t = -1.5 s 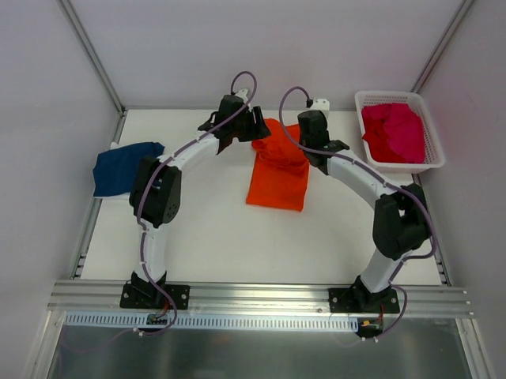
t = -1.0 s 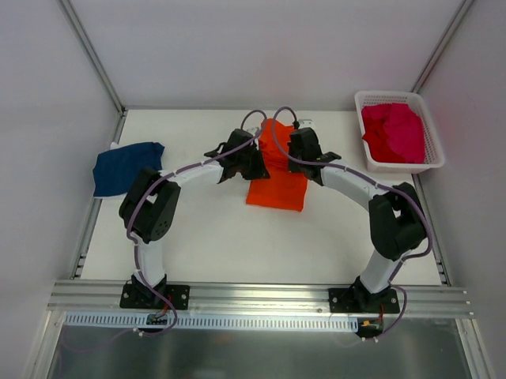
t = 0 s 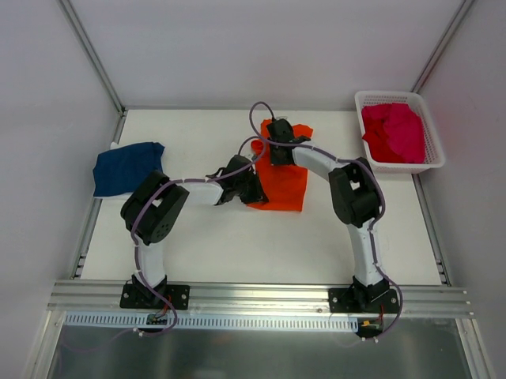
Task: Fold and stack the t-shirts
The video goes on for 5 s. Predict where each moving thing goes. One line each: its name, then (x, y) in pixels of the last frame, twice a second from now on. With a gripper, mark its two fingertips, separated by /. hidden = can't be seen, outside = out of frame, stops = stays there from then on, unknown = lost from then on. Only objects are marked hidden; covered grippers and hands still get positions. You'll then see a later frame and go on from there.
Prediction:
robot's left gripper: (268, 201)/(269, 200) (268, 205)/(268, 204) (268, 207)/(269, 207) (268, 207)/(268, 207) (235, 209)/(260, 211) (234, 218)/(254, 218) (243, 210)/(261, 210) (247, 208)/(265, 208) (250, 209)/(260, 209) (225, 209)/(246, 207) (234, 199)/(235, 199)
robot's right gripper: (277, 161)/(277, 161) (296, 136)/(296, 136) (290, 158)/(290, 158) (300, 199)/(303, 199) (293, 222)/(316, 222) (290, 226)/(310, 229) (282, 220)/(301, 223) (281, 217)/(300, 221) (281, 217)/(298, 221) (285, 216)/(305, 216) (284, 217)/(284, 217)

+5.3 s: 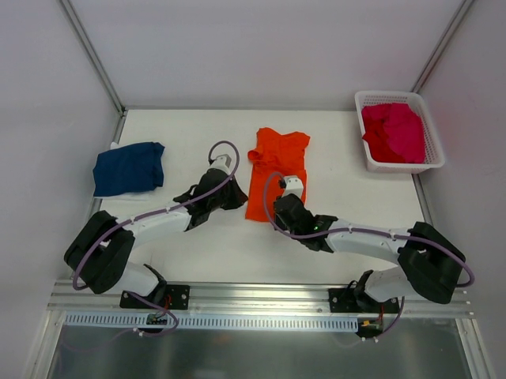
robot's left gripper: (246, 197)/(247, 197) (258, 208)/(259, 208) (256, 213)/(257, 213) (255, 214)/(256, 214) (255, 214)/(256, 214) (255, 214)/(255, 214) (253, 213)/(253, 213) (248, 181)/(267, 181) (230, 212)/(254, 211) (239, 213)/(259, 211) (244, 214)/(262, 212)
robot's right gripper: (275, 214)/(275, 214) (274, 216)/(274, 216) (284, 221)/(284, 221) (295, 222)/(295, 222) (297, 218)/(297, 218) (299, 221)/(299, 221) (297, 220)/(297, 220) (300, 199)/(312, 200) (290, 223)/(315, 223) (282, 221)/(303, 224) (278, 223)/(298, 227)

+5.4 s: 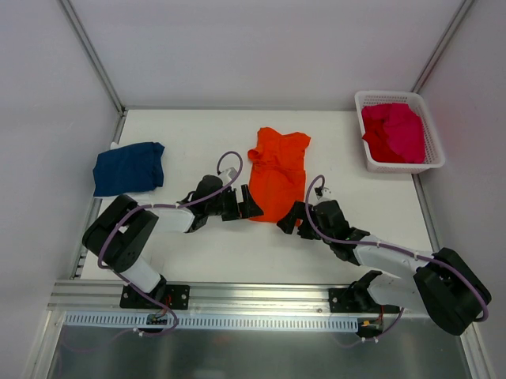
orange t-shirt: (277, 177) (277, 177) (277, 177) (277, 177) (277, 177) (277, 178) (278, 180) (279, 180) (278, 169) (283, 155) (284, 150)
robot's left gripper: (245, 215)/(263, 212) (245, 216)/(263, 214) (244, 219)/(261, 216) (249, 218)/(264, 215) (248, 219)/(262, 215) (249, 221)/(251, 221) (251, 225)/(251, 225) (250, 219)/(250, 219) (260, 178)/(261, 178) (269, 136)/(270, 136) (250, 137)/(273, 135)
robot's right gripper: (278, 223)/(298, 227) (280, 222)/(300, 226) (288, 222)/(309, 227) (285, 221)/(307, 227) (278, 214)/(299, 219) (286, 223)/(292, 224) (288, 229)/(288, 229) (293, 218)/(293, 218) (297, 190)/(297, 190) (305, 147)/(305, 147) (294, 130)/(311, 133)

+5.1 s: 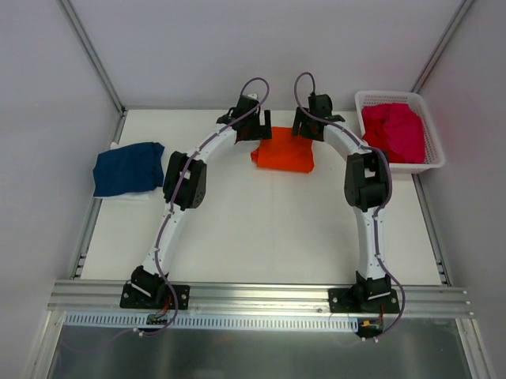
orange t-shirt: (284, 150) (284, 150) (284, 151) (282, 163) (273, 175) (270, 180) stops
robot's left gripper: (249, 138)/(271, 136) (271, 114)/(281, 115) (280, 143)/(281, 143) (269, 171)/(270, 171) (259, 183)/(259, 183) (241, 169)/(268, 168) (221, 189)/(243, 184) (223, 179)/(242, 173) (229, 178)/(248, 172) (234, 176)/(251, 170) (253, 182)/(268, 176)
robot's right gripper: (294, 133)/(311, 136) (296, 129)/(318, 132) (290, 153)/(290, 153) (294, 173)/(294, 173) (308, 194)/(308, 194) (297, 188)/(320, 192) (287, 195)/(304, 203) (288, 191)/(304, 199) (288, 191)/(305, 200) (279, 179)/(292, 188) (268, 179)/(280, 187)

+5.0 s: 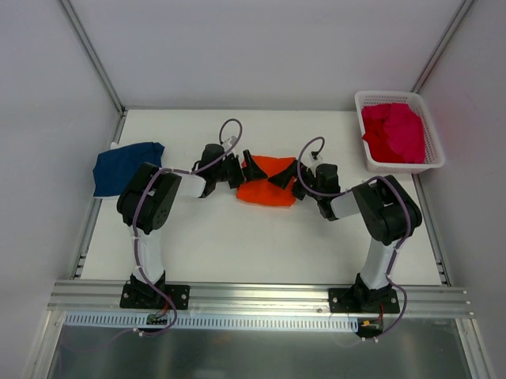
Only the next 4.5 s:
orange t-shirt: (267, 181) (264, 184) (239, 176) (204, 165) (181, 165) (160, 167) (146, 166) (116, 163) (107, 164) (108, 163)
robot's left gripper: (252, 181)/(267, 175) (255, 185)/(256, 185) (229, 180)/(230, 179) (190, 166)/(192, 166) (158, 156)/(159, 155) (137, 162)/(139, 162) (121, 162)/(122, 162) (82, 165)/(83, 164) (92, 177)/(99, 171) (117, 134)/(137, 122)
robot's right gripper: (268, 179)/(281, 187) (270, 189)/(270, 189) (241, 178)/(241, 178) (203, 166)/(204, 166) (178, 157)/(179, 157) (159, 171)/(159, 171) (148, 169)/(148, 169) (156, 193)/(170, 188) (164, 206)/(177, 200) (200, 191)/(220, 178)

